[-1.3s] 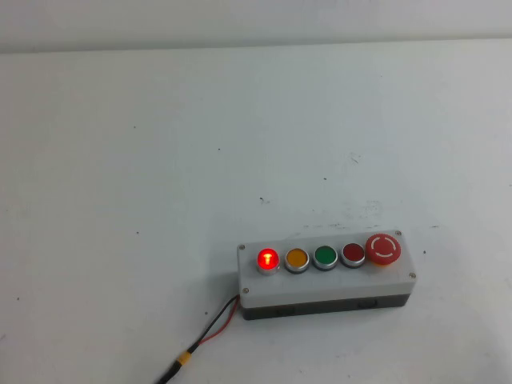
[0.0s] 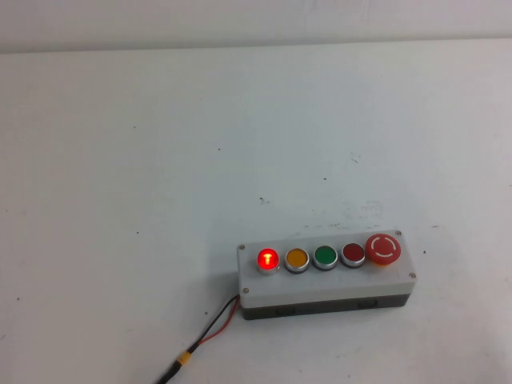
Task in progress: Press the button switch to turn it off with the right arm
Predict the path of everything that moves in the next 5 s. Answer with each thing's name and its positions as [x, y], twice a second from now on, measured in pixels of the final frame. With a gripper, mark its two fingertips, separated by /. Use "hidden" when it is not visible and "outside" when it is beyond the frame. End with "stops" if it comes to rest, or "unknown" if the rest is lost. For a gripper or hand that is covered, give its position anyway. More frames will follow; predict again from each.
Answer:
robot's right gripper: outside outside outside outside outside [429, 225]/[429, 225] [274, 242]/[274, 242] [270, 253]/[270, 252] [270, 251]/[270, 251] [270, 254]/[270, 254] [251, 215]/[251, 215]

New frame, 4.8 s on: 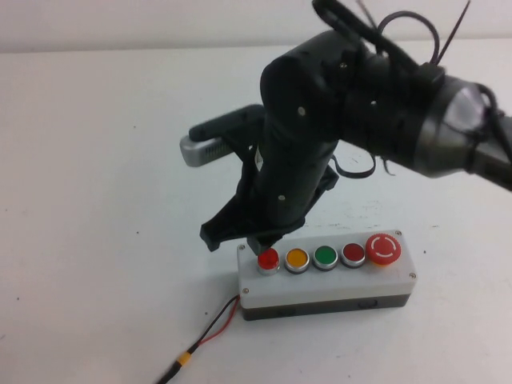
robot's right gripper: [256, 244]/[256, 244] [315, 188]/[315, 188] [506, 267]/[506, 267] outside outside outside outside outside stops

